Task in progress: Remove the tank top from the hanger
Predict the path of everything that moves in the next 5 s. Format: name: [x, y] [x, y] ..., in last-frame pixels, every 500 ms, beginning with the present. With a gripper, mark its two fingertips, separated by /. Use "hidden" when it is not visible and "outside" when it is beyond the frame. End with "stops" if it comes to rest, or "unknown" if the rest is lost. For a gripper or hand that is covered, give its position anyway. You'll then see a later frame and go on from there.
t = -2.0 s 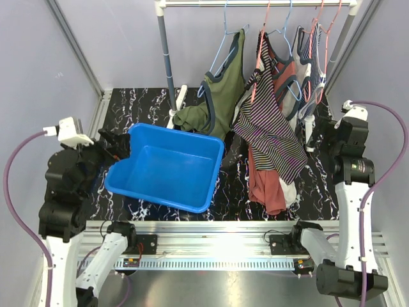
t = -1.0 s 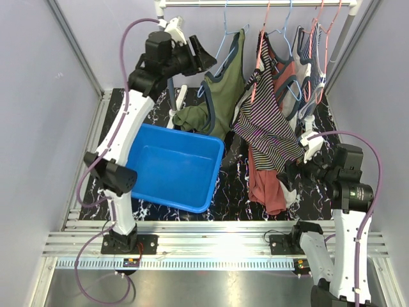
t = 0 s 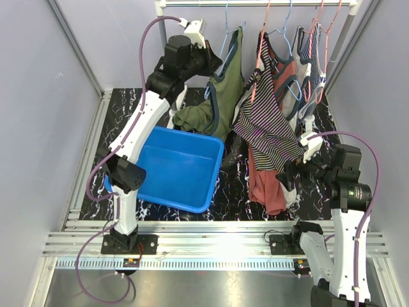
olive green tank top: [219, 98] [218, 92] [214, 85] [211, 96] [207, 110] [202, 123] [205, 134] [230, 143] [235, 142] [231, 142] [230, 144]
light blue wire hanger: [226, 50] [228, 44] [222, 34] [212, 52] [201, 75] [194, 99] [206, 124] [243, 133] [248, 131] [248, 133] [245, 132]
robot's left gripper: [220, 61]/[220, 61] [222, 50]/[222, 50] [216, 40]/[216, 40] [205, 57]/[205, 57] [184, 87]/[184, 87] [177, 112]/[177, 112] [181, 131]/[181, 131] [219, 137]/[219, 137] [226, 137]/[226, 137] [228, 140]/[228, 140] [220, 143]/[220, 143]
robot's right gripper: [277, 175]/[296, 163] [277, 174]/[296, 161] [277, 173]/[296, 161] [276, 173]/[294, 160] [268, 175]/[281, 158] [268, 165]/[280, 147] [269, 161]/[283, 144] [272, 154]/[288, 144] [277, 143]/[290, 144] [283, 134]/[284, 134] [303, 138]/[303, 138]

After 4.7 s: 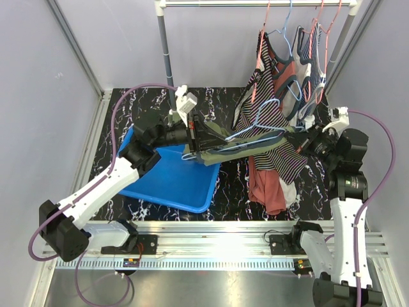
olive green tank top: [230, 142] [231, 145] [231, 147] [232, 163] [228, 164] [228, 164] [225, 160] [226, 159] [224, 157] [219, 151] [215, 150]
light blue wire hanger: [249, 134] [242, 131] [238, 128] [248, 139] [250, 152] [256, 160] [263, 157] [266, 156] [271, 158] [277, 164] [274, 165]
robot's left gripper: [228, 141]/[228, 141] [212, 143]/[212, 143] [211, 141]/[211, 141] [226, 144]/[226, 144] [229, 154]/[229, 154] [233, 159]/[233, 159] [220, 138]/[230, 153] [202, 142]/[216, 150] [220, 149]/[220, 149] [197, 136]/[197, 136] [208, 142]/[219, 149]
robot's right gripper: [287, 135]/[287, 135] [305, 142]/[305, 142] [293, 149]/[293, 149] [281, 156]/[294, 154] [269, 169]/[277, 150] [266, 163]/[266, 161] [271, 159]/[271, 159] [276, 160]/[276, 160] [276, 159]/[276, 159] [287, 169]/[287, 169] [285, 164]/[285, 164]

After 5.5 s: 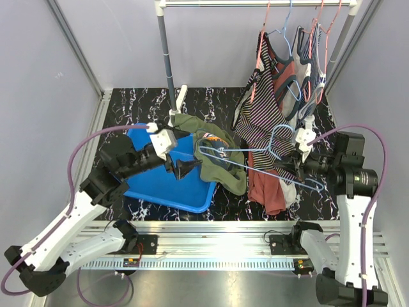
light blue wire hanger: [264, 161] [260, 162] [258, 163] [225, 155] [188, 139] [178, 93] [181, 54] [180, 45] stops
robot's left gripper: [191, 134]/[203, 159] [214, 154]/[215, 179] [221, 168]/[221, 168] [197, 166]/[197, 166] [169, 154]/[169, 154] [166, 118]/[166, 118] [176, 69]/[176, 69] [179, 64]/[179, 64] [167, 66]/[189, 65] [150, 118]/[169, 110] [186, 156]/[202, 146]
robot's right gripper: [274, 162]/[274, 162] [263, 165]/[263, 165] [260, 163]/[260, 163] [261, 161]/[273, 136] [269, 144]/[289, 130] [264, 156]/[281, 141] [258, 181]/[269, 161] [258, 181]/[269, 162] [259, 182]/[269, 162] [258, 182]/[268, 162] [257, 183]/[267, 165]

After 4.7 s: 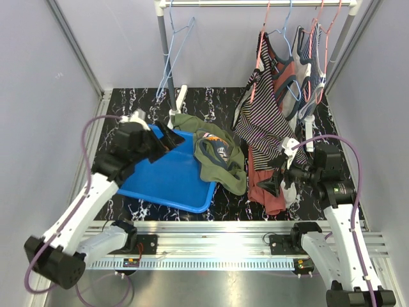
olive green tank top: [215, 152] [215, 152] [208, 140] [199, 125] [161, 97] [126, 94] [112, 111] [136, 113] [142, 115] [159, 159] [168, 168]
robot's left gripper: [168, 150]/[183, 139] [191, 155]/[207, 145] [201, 149]/[201, 149] [179, 95]/[179, 95] [122, 6]/[122, 6] outside outside outside [83, 15]/[83, 15] [162, 103]/[162, 103] [172, 168]/[172, 168]
robot's right gripper: [257, 183]/[267, 164] [257, 184]/[267, 166] [257, 185]/[267, 166] [258, 183]/[270, 164] [258, 183]/[270, 164] [257, 183]/[269, 164] [258, 183]/[269, 165] [258, 184]/[269, 165] [258, 184]/[270, 165] [258, 185]/[270, 167] [261, 154]/[273, 133]

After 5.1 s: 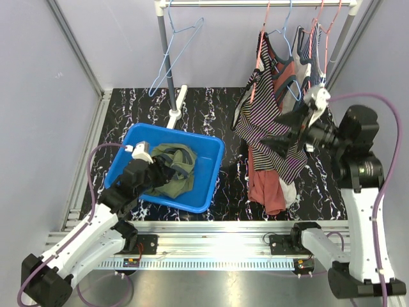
black and white striped tank top: [268, 120] [268, 120] [268, 119] [269, 118] [271, 113] [269, 118] [263, 130] [258, 140] [259, 141] stops
pink wire hanger: [260, 56] [260, 56] [261, 55] [263, 54] [265, 48] [263, 71] [259, 116] [258, 138] [258, 140] [259, 141] [259, 148]
robot's left gripper: [168, 172]/[174, 170] [140, 153]/[160, 153] [133, 157]/[154, 157] [127, 159]/[148, 159] [128, 159]/[148, 159] [133, 150]/[155, 156] [179, 131]/[194, 152] [199, 105]/[210, 132] [203, 121]/[220, 134] [212, 119]/[222, 124] [206, 114]/[206, 114]
robot's right gripper: [261, 138]/[274, 118] [251, 79]/[270, 76] [252, 57]/[269, 60] [260, 62]/[260, 62] [262, 51]/[262, 51] [261, 73]/[261, 73] [267, 131]/[267, 131] [268, 149]/[268, 149] [266, 152]/[266, 152] [267, 152]/[267, 152] [269, 159]/[269, 159]

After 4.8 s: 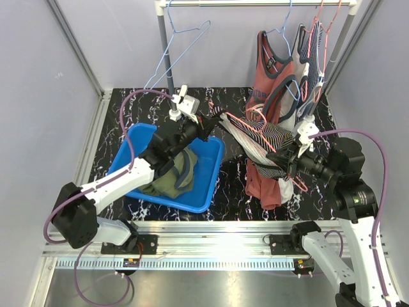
black and white striped tank top: [260, 142] [257, 146] [256, 149] [253, 161] [252, 162] [251, 162] [253, 159] [258, 153] [257, 150] [258, 151] [262, 157]
pink wire hanger: [259, 141] [259, 157] [266, 148] [266, 150] [251, 155] [243, 154] [233, 148] [229, 137] [228, 135] [220, 136] [197, 141]
robot's left gripper: [218, 118]/[218, 118] [198, 115]/[198, 115] [207, 120]/[212, 121] [190, 118]/[203, 141] [218, 140]/[220, 167] [228, 155]/[228, 156] [222, 157]/[222, 157] [222, 153]/[222, 153] [223, 152]/[223, 152] [220, 153]/[220, 153] [190, 158]/[190, 158]
robot's right gripper: [267, 153]/[267, 153] [271, 168]/[271, 168] [277, 155]/[277, 155] [274, 158]/[274, 158] [263, 161]/[263, 161] [261, 163]/[261, 163] [259, 155]/[274, 136] [272, 139]/[293, 136] [259, 150]/[272, 147] [267, 143]/[267, 143] [285, 135]/[285, 135]

